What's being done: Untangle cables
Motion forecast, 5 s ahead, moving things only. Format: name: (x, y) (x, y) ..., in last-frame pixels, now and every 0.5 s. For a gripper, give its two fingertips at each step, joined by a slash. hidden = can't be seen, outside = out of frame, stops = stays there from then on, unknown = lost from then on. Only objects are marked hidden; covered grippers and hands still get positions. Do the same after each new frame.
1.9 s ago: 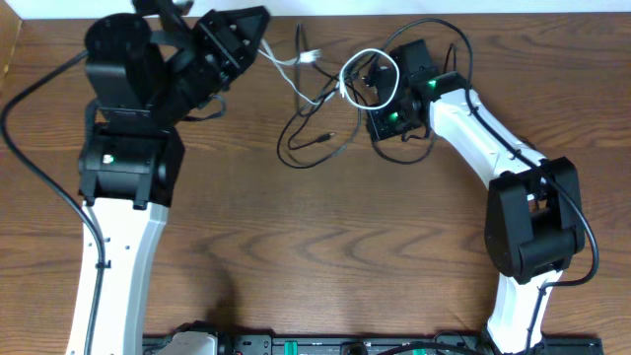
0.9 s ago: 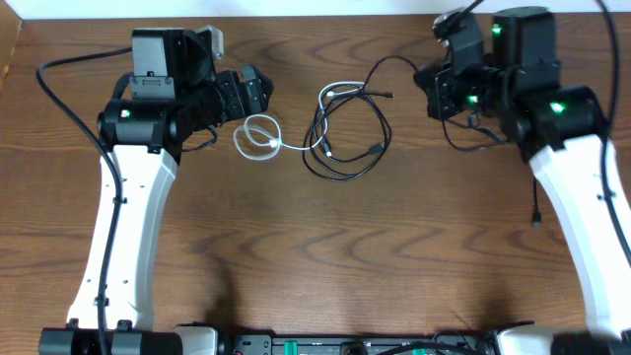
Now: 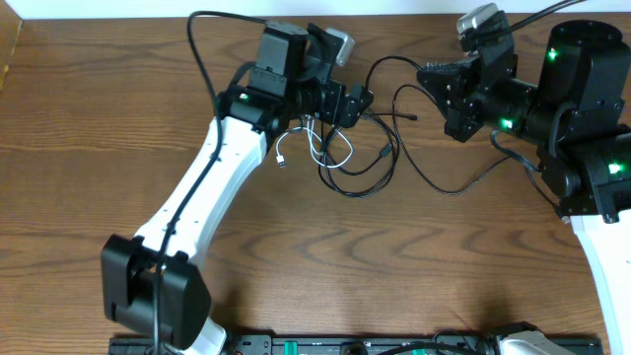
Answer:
white cable: (318, 138) (320, 136) (322, 135) (321, 130) (313, 135) (304, 157) (296, 178) (293, 202) stops
short black cable: (358, 153) (358, 153) (358, 153) (357, 151) (351, 147) (341, 156) (333, 177) (327, 187) stops
long black cable: (419, 143) (419, 143) (419, 143) (417, 131) (410, 115) (406, 111) (406, 113) (402, 117) (395, 112) (399, 107) (433, 119)
robot's left gripper: (333, 81)/(371, 98) (348, 92)/(380, 114) (353, 95)/(380, 112) (341, 89)/(342, 90) (300, 20)/(302, 21) outside outside (283, 10)/(285, 12) outside outside outside
robot's right gripper: (420, 75)/(420, 75) (419, 76)/(419, 76) (419, 78)/(419, 78) (423, 80)/(423, 80) (408, 83)/(408, 83) (413, 84)/(413, 84) (418, 84)/(418, 84) (422, 87)/(422, 87) (420, 86)/(420, 86) (422, 86)/(422, 86) (495, 84)/(495, 84)

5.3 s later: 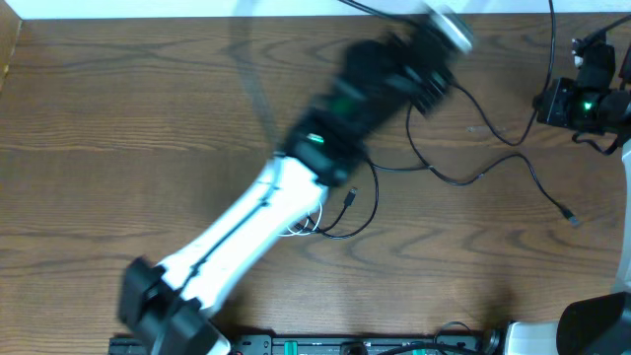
long black cable: (475, 133) (470, 123) (459, 123) (449, 123) (446, 122) (450, 121) (452, 120) (452, 120) (452, 121) (454, 118) (470, 123)
robot's left gripper: (467, 41)/(468, 43) (453, 110)/(487, 148) (329, 98)/(373, 124) (244, 79)/(294, 91) (206, 88)/(257, 89) (205, 89)/(256, 89) (206, 93)/(256, 92) stops
robot's right gripper: (536, 100)/(536, 100) (532, 111)/(533, 112) (541, 131)/(542, 132) (496, 112)/(520, 115) (386, 119)/(404, 109) (341, 164)/(354, 151) (345, 176)/(357, 164) (352, 175)/(357, 169) (348, 177)/(348, 177) (310, 124)/(310, 124) (429, 79)/(429, 79)

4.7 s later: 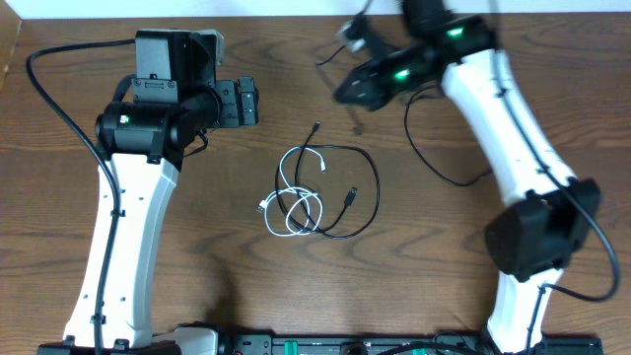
long black cable: (456, 116) (477, 126) (483, 128) (483, 133) (483, 137) (480, 141) (474, 142) (467, 143) (459, 143) (455, 145) (452, 147)
robot's left gripper: (206, 95)/(256, 95) (206, 95)/(256, 94) (206, 95)/(256, 95) (206, 95)/(256, 95) (206, 95)/(256, 95) (207, 96)/(257, 95) (207, 96)/(257, 95) (207, 96)/(257, 95) (207, 96)/(257, 95) (228, 109)/(273, 109) (307, 119)/(337, 123)
robot's right gripper: (338, 97)/(338, 97) (499, 93)/(499, 93) (518, 156)/(518, 156) (499, 189)/(538, 190) (486, 120)/(531, 118) (461, 138)/(496, 125) (452, 146)/(483, 132) (422, 161)/(448, 146) (408, 169)/(434, 152) (402, 175)/(428, 157) (395, 173)/(419, 157)

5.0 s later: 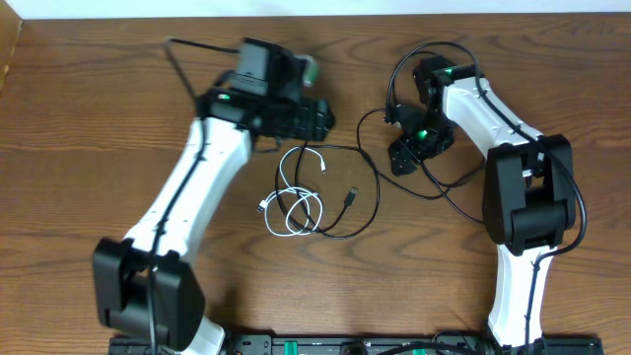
long black cable: (452, 147) (450, 147) (457, 147) (471, 148) (473, 148) (472, 149) (463, 153) (454, 158) (444, 164) (440, 166) (439, 166)
robot's left gripper: (307, 119)/(337, 123) (327, 127)/(350, 133) (325, 126)/(348, 131) (361, 143)/(384, 149) (402, 151)/(404, 151) (392, 140)/(394, 140) (390, 141)/(392, 141) (390, 141)/(392, 141) (378, 133)/(379, 133) (375, 131)/(376, 130) (381, 129)/(383, 128)
robot's right gripper: (395, 173)/(419, 157) (409, 158)/(412, 157) (435, 149)/(435, 149) (462, 148)/(462, 148) (460, 148)/(460, 148) (457, 150)/(457, 150) (435, 160)/(438, 159) (397, 169)/(412, 166) (383, 162)/(403, 160) stops

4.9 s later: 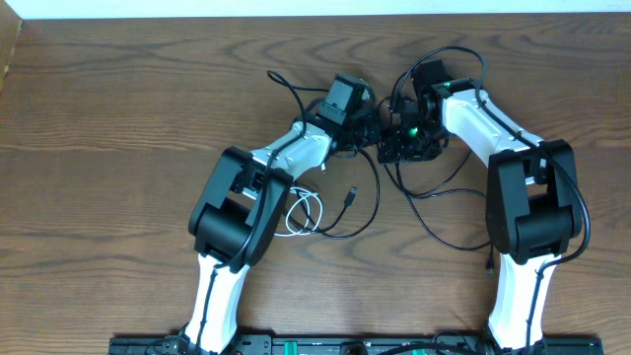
long black cable: (440, 166) (437, 166) (436, 165) (437, 164) (447, 163) (483, 170) (531, 78) (546, 69) stops
robot's left gripper: (383, 130)/(385, 130) (355, 110)/(356, 109) (337, 102)/(338, 101) (331, 106)/(332, 105) (274, 63)/(276, 62) (257, 69)/(261, 68) stops
robot's right gripper: (380, 161)/(402, 161) (379, 162)/(401, 161) (379, 164)/(400, 159) (385, 164)/(401, 161) (405, 162)/(405, 162) (451, 129)/(451, 129) outside outside (616, 60)/outside (554, 60)/(602, 69) (551, 55)/(574, 67)

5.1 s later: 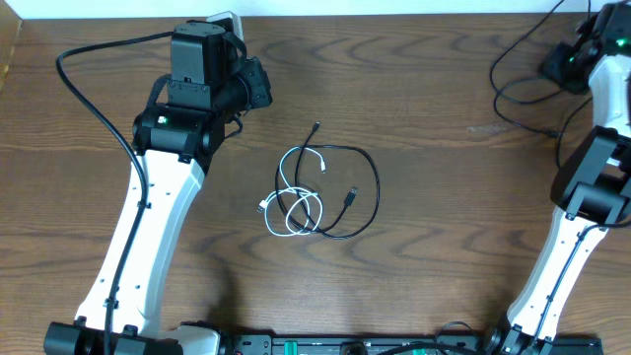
white cable: (294, 198) (294, 198) (294, 198) (294, 198) (294, 198) (294, 198) (294, 198) (294, 198) (294, 198) (299, 192) (330, 158)
short black cable: (325, 185) (325, 185) (325, 185) (325, 185) (325, 185) (325, 185) (325, 185) (325, 185) (325, 186) (331, 175) (369, 110)
long black cable: (548, 72) (569, 92) (597, 124) (603, 138) stops
robot's left gripper: (257, 71)/(261, 70) (257, 71)/(261, 70) (257, 71)/(261, 70) (257, 71)/(261, 71) (257, 73)/(261, 73) (230, 86)/(237, 85) (198, 111)/(211, 107) stops
robot's right gripper: (544, 66)/(561, 76) (618, 51)/(618, 51) outside outside (622, 57)/outside (483, 58)/(526, 62) (384, 112)/(417, 101) (354, 162)/(378, 152) (355, 175)/(372, 168) (367, 179)/(367, 179) (408, 65)/(408, 65)

